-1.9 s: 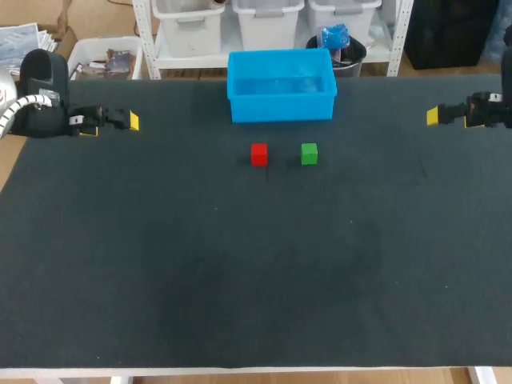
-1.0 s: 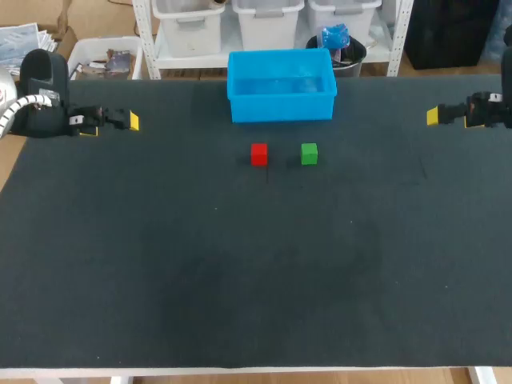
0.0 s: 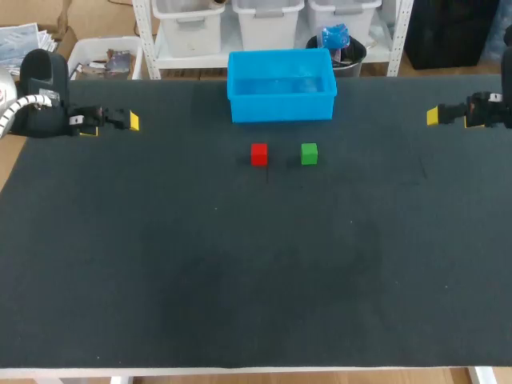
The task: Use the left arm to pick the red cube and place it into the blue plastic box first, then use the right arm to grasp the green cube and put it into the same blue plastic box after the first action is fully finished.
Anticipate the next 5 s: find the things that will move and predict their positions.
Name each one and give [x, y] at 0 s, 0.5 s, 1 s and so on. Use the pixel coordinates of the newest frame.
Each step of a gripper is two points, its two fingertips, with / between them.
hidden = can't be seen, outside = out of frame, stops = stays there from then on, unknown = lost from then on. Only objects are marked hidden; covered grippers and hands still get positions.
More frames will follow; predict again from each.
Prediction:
robot's left gripper: [96, 131]/[134, 126] [132, 119]/[173, 116] [161, 114]/[206, 112] [164, 118]/[209, 117] [211, 114]/[259, 115] [224, 118]/[272, 118] [229, 132]/[275, 130] [229, 145]/[273, 142] [233, 155]/[276, 152] [233, 157]/[275, 155] [244, 157]/[267, 156]

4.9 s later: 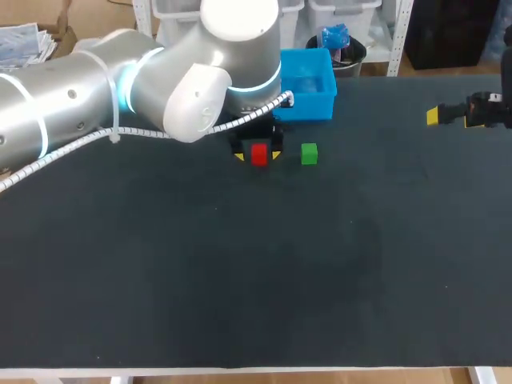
red cube: [259, 154] [258, 154] [259, 142] [255, 114] [234, 103] [232, 91] [234, 78] [241, 69] [254, 65] [262, 67] [266, 74]
robot's left gripper: [241, 157]/[270, 156] [249, 157]/[263, 157] [250, 149]/[264, 148] [243, 117]/[259, 117] [223, 102]/[238, 103] [209, 102]/[223, 104] [206, 89]/[219, 92] [229, 67]/[241, 70] [240, 67]/[251, 69] [248, 68]/[260, 70] [255, 75]/[266, 77]

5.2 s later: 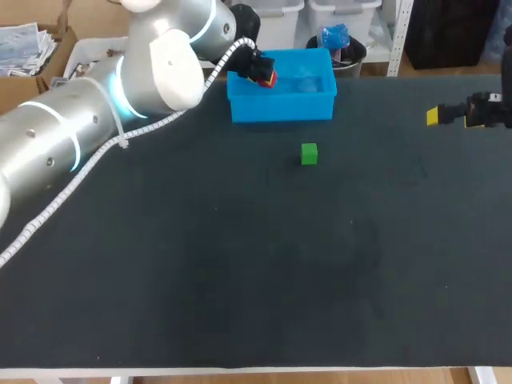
robot's left gripper: [256, 79]/[268, 81] [252, 75]/[273, 79] [243, 61]/[278, 69] [225, 67]/[261, 75] [178, 94]/[215, 104] [136, 115]/[169, 127] [127, 114]/[160, 127] stops
robot's right gripper: [431, 118]/[466, 120] [431, 118]/[466, 120] [431, 118]/[466, 120] [431, 118]/[466, 120] [431, 118]/[466, 120] [431, 118]/[466, 120] [413, 110]/[449, 106] [338, 111]/[381, 109] [324, 111]/[369, 106] [312, 111]/[359, 116] [302, 128]/[349, 128]

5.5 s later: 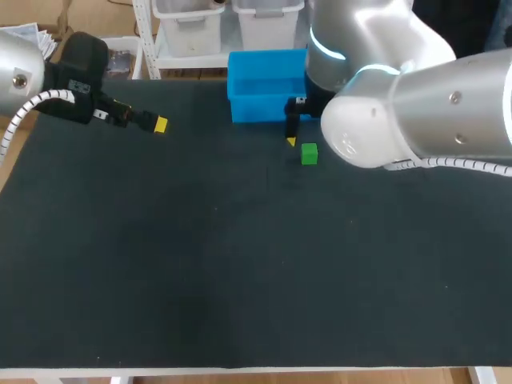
green cube: [309, 154] [309, 154] [309, 154] [313, 154] [315, 128] [317, 94] [316, 72] [319, 66] [323, 62] [319, 64] [310, 70]
robot's right gripper: [297, 141]/[341, 139] [293, 149]/[335, 145] [293, 157]/[334, 152] [306, 156]/[320, 155] [309, 129]/[324, 128] [310, 93]/[326, 91] [307, 72]/[323, 71] [315, 71]/[330, 70] [321, 66]/[335, 65] [309, 57]/[323, 56] [301, 69]/[313, 69]

